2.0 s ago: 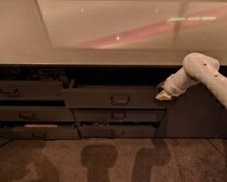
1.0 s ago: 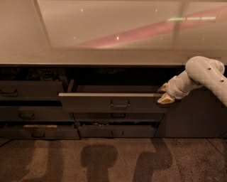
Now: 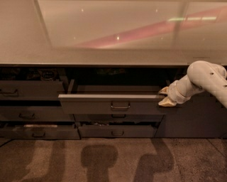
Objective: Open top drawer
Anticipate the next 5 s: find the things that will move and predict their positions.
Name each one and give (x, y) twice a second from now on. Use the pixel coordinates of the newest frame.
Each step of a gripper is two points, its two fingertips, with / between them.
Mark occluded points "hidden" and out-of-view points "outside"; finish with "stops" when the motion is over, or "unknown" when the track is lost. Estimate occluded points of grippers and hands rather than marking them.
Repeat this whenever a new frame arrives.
grey drawer with metal handle: (120, 97) (120, 98) (121, 98) (120, 99) (120, 100) (120, 100) (120, 100) (120, 102) stops
green chip bag: (111, 71) (111, 72) (111, 72) (111, 72) (111, 73) (111, 73) (110, 74) (110, 76) stops
robot gripper: (159, 104)/(159, 92) (158, 106)/(159, 94) (159, 107)/(159, 95) (159, 107)/(159, 96) (160, 109)/(159, 97) (160, 109)/(159, 97) (160, 110)/(159, 99) (163, 113)/(161, 96) (171, 118)/(167, 81) (172, 116)/(170, 76) (170, 106)/(168, 86)

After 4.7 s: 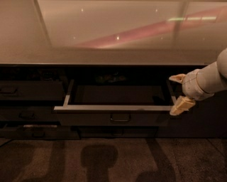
robot gripper: (171, 114)/(169, 78) (169, 103)/(168, 89) (168, 99)/(168, 95) (168, 99)/(167, 96) (166, 100)/(165, 97) (166, 99)/(165, 97) (166, 101)/(165, 98) (167, 103)/(166, 100) (166, 106)/(165, 103) (166, 106)/(165, 103) (168, 107)/(166, 104)

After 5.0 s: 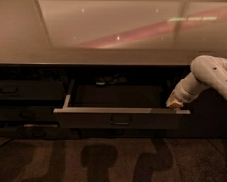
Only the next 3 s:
grey drawer with metal handle: (121, 105) (121, 106) (121, 112) (122, 120) (122, 129) stops
green chip bag: (111, 79) (111, 79) (110, 85) (110, 93) (109, 101) stops
robot gripper: (168, 107)/(166, 104) (169, 108)/(169, 99) (171, 119)/(173, 96) (173, 134)/(178, 98) (176, 147)/(184, 108) stops

